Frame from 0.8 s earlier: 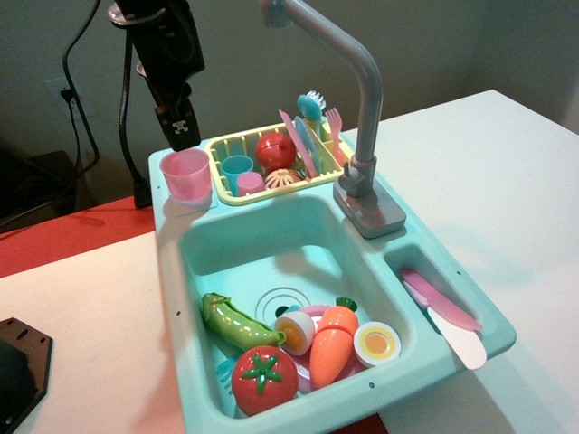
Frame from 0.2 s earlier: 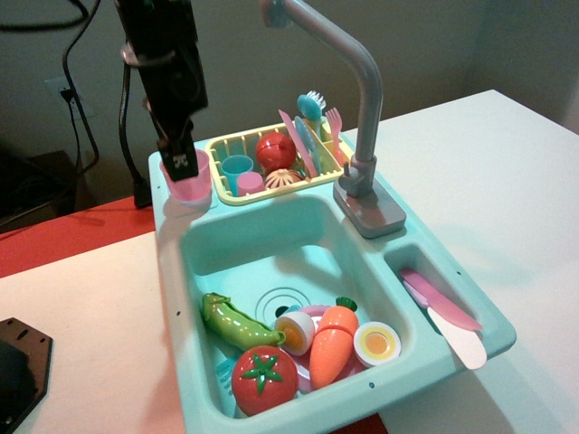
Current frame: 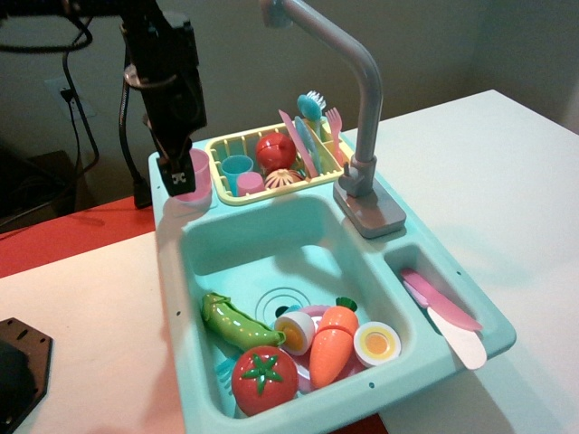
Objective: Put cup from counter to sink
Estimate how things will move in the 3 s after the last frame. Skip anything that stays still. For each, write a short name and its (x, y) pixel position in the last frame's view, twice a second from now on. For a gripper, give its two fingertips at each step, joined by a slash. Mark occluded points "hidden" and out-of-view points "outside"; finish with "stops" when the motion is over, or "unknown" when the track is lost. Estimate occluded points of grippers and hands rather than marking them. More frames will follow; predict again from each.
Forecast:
large pink cup: (186, 175) (181, 179) (176, 182) (177, 177) (227, 165) (265, 218) (273, 266)
black robot gripper: (183, 194)/(175, 164) (179, 209)/(172, 180) (177, 202)/(173, 185) (181, 194)/(177, 182) (230, 187)/(225, 172) (259, 255)/(256, 233) (257, 298)/(255, 278)

